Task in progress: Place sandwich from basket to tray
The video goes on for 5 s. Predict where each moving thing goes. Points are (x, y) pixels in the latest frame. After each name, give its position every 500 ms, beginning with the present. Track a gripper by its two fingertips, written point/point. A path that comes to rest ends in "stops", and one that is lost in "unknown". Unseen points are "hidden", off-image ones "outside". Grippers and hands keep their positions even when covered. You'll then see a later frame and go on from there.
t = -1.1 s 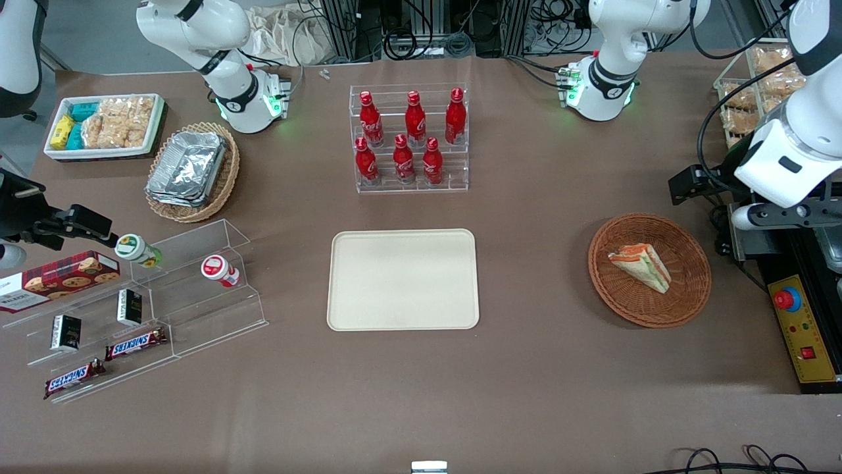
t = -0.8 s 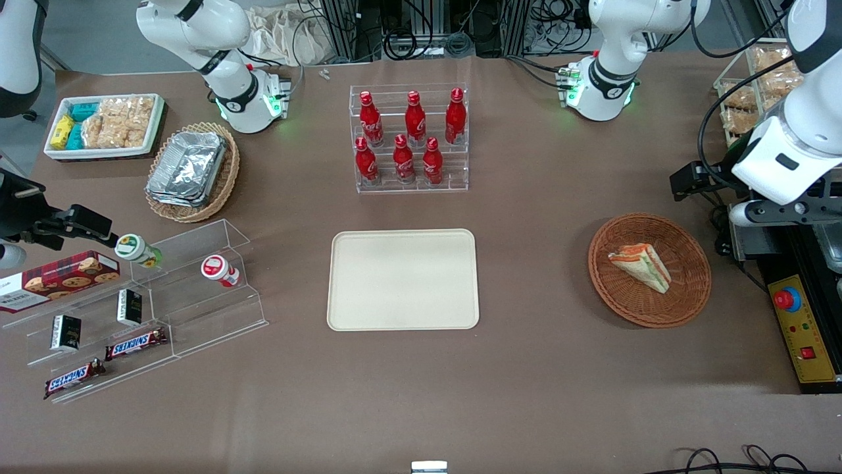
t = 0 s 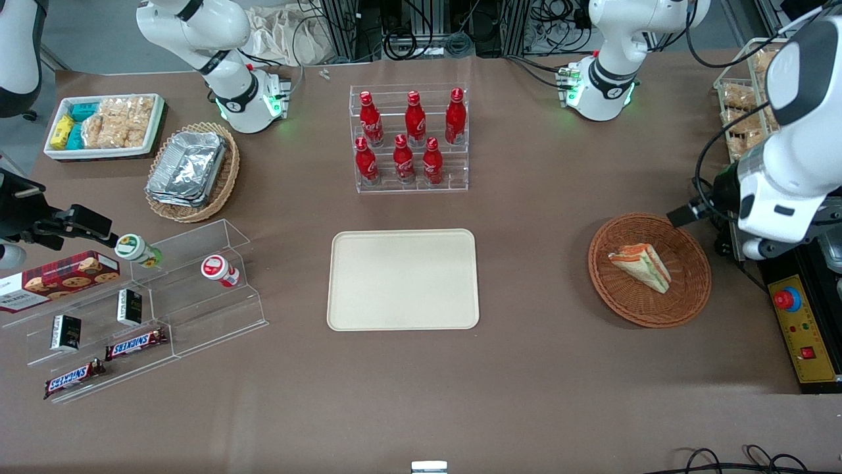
wrapped triangular sandwich: (641, 266) (641, 266) (641, 266) (641, 266) (643, 264) (617, 234) (569, 221) (503, 227) (471, 250) (459, 262) (455, 266)
gripper: (673, 223)/(716, 201) (660, 256)/(692, 231) (640, 271)/(667, 246) (633, 276)/(656, 254) (642, 269)/(651, 260) (645, 229)/(651, 224) (548, 201)/(556, 199) (486, 206)/(494, 205) (461, 238)/(469, 239) (457, 255)/(463, 256) (445, 261)/(470, 265)

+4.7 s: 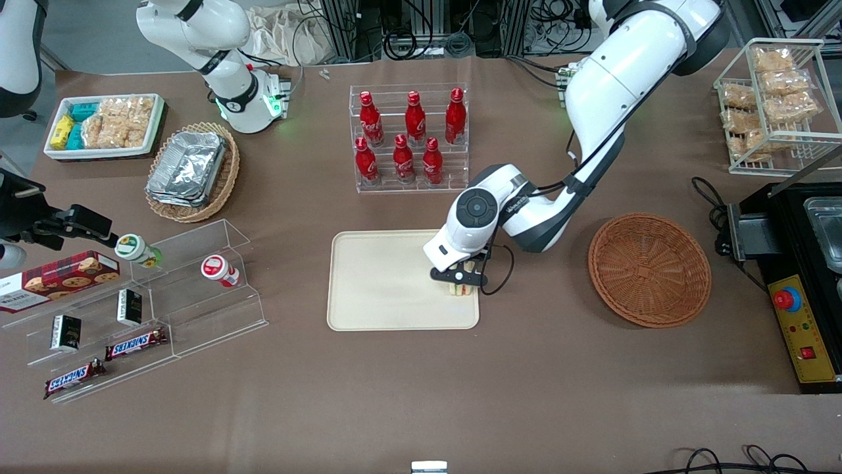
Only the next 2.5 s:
gripper: (451, 258)/(463, 260) (440, 261)/(474, 267) (454, 249)/(495, 254) (523, 250)/(570, 243) (580, 225)/(630, 221) (671, 192)/(724, 192)

